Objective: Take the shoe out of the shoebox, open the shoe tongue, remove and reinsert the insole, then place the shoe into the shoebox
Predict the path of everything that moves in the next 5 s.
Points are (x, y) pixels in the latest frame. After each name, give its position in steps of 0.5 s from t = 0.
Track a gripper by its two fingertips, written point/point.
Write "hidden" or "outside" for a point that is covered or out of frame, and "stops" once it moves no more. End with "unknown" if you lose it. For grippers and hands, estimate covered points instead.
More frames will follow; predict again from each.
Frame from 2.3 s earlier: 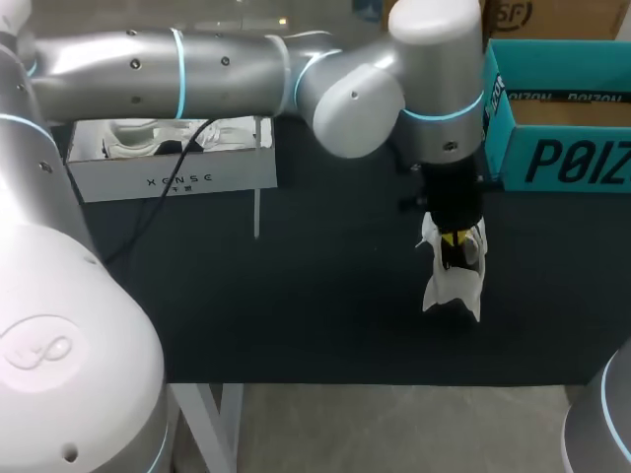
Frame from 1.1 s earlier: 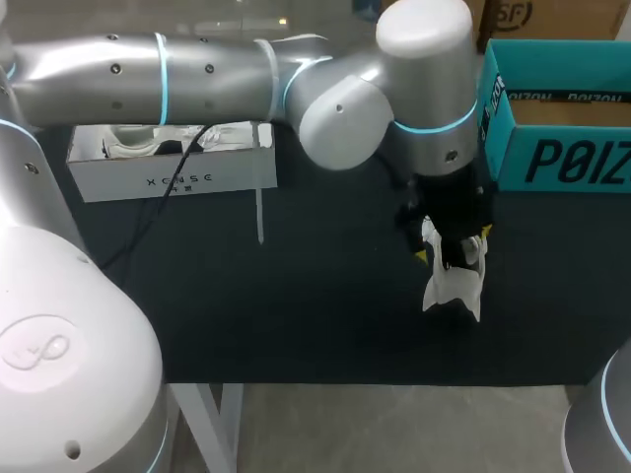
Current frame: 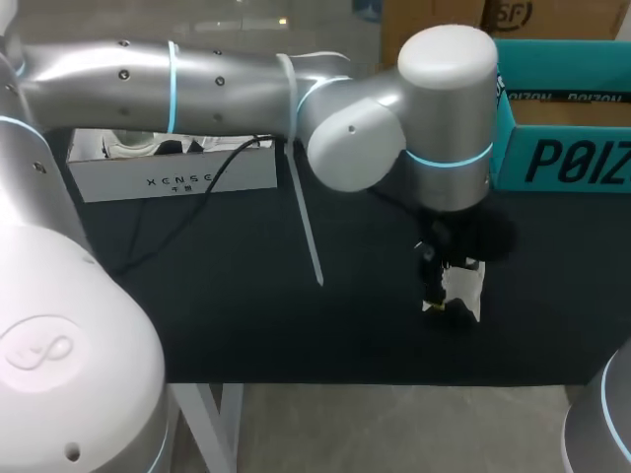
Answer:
white sneaker with black logo: (455, 244) (455, 244) (455, 244) (455, 244) (459, 229) (463, 214) (444, 196) (391, 173) (337, 150) (335, 148) (326, 144)
robot's left gripper: (459, 266)/(439, 306) (461, 271)/(449, 312) (459, 281)/(450, 322) (457, 285)/(449, 323) (459, 297)/(457, 306) (447, 287)/(444, 292) (384, 259)/(380, 262) (302, 217)/(296, 219) (269, 203)/(264, 205) (268, 203)/(263, 205) (253, 192)/(247, 194)

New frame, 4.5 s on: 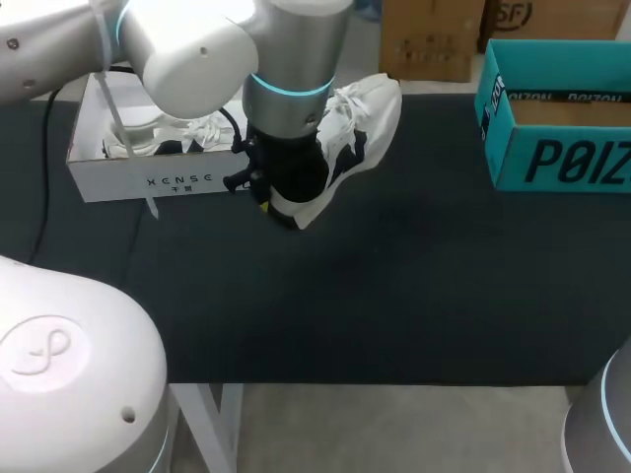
white sneaker with black logo: (335, 148) (326, 144) (234, 100) (168, 92) (155, 80) (138, 67) (122, 62) (137, 64) (155, 73) (164, 89) (174, 105)
robot's left gripper: (268, 203)/(263, 205) (253, 192)/(247, 194) (150, 129)/(144, 130) (68, 89)/(62, 87) (61, 82)/(55, 81) (53, 75)/(47, 74) (33, 59)/(27, 58) (58, 59)/(52, 58) (81, 73)/(76, 72) (96, 93)/(91, 92) (105, 102)/(101, 101)

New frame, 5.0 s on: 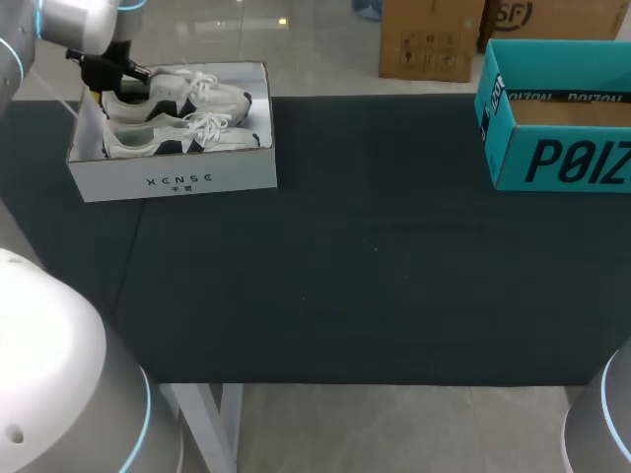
robot's left gripper: (105, 102)/(101, 101) (111, 105)/(102, 102) (126, 87)/(86, 76) (136, 58)/(94, 51) (122, 67)/(74, 61) (121, 72)/(72, 67) (126, 96)/(78, 97) (113, 119)/(66, 121) (118, 132)/(73, 134) (125, 141)/(81, 144) (127, 145)/(93, 147)

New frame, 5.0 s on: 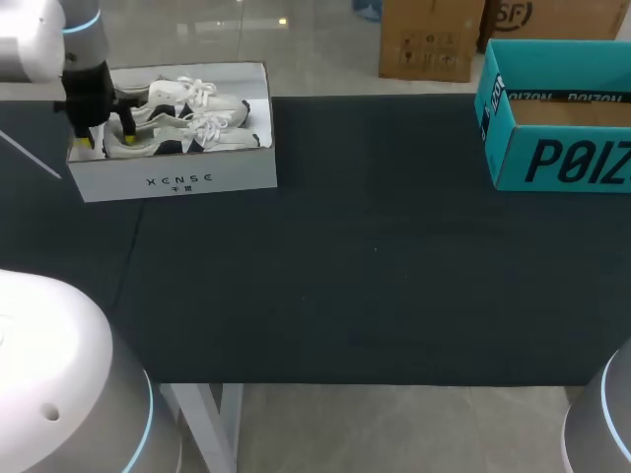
white sneaker with black logo: (179, 147) (181, 140) (186, 120) (228, 112) (300, 153) (371, 199) (404, 224) (422, 241) stops
robot's left gripper: (127, 145)/(93, 147) (113, 144)/(107, 145) (110, 117)/(104, 117) (142, 90)/(136, 90) (219, 140)/(213, 140) (289, 182)/(283, 182) (333, 213)/(328, 212) (343, 229)/(338, 229) (354, 213)/(316, 212) (308, 200)/(258, 209) (292, 210)/(245, 234)

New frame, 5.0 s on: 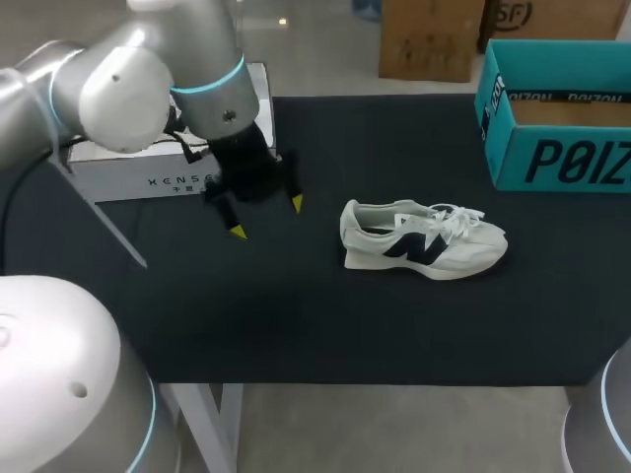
robot's left gripper: (292, 210)/(245, 234) (300, 217)/(263, 252) (305, 225)/(271, 262) (315, 222)/(274, 250) (306, 221)/(270, 257) (295, 218)/(274, 264) (301, 229)/(289, 275) (301, 226)/(289, 273) (299, 225)/(292, 268) (310, 223)/(306, 264) (325, 221)/(321, 257)

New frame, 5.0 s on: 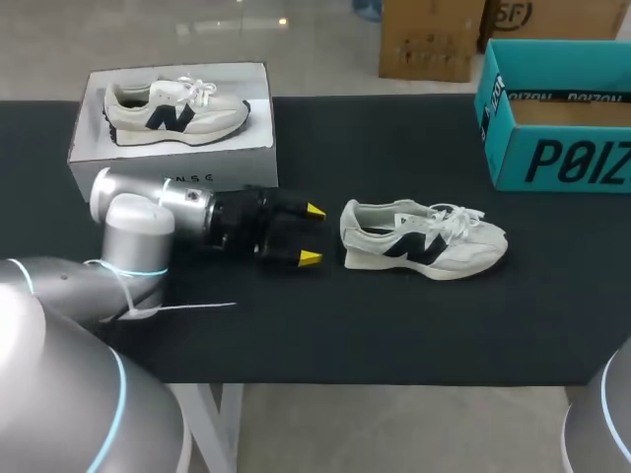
robot's left gripper: (323, 221)/(319, 257) (345, 224)/(338, 258) (352, 229)/(345, 262) (359, 231)/(353, 264) (356, 233)/(351, 266) (355, 226)/(350, 260) (361, 227)/(356, 261) (363, 231)/(359, 264) stops

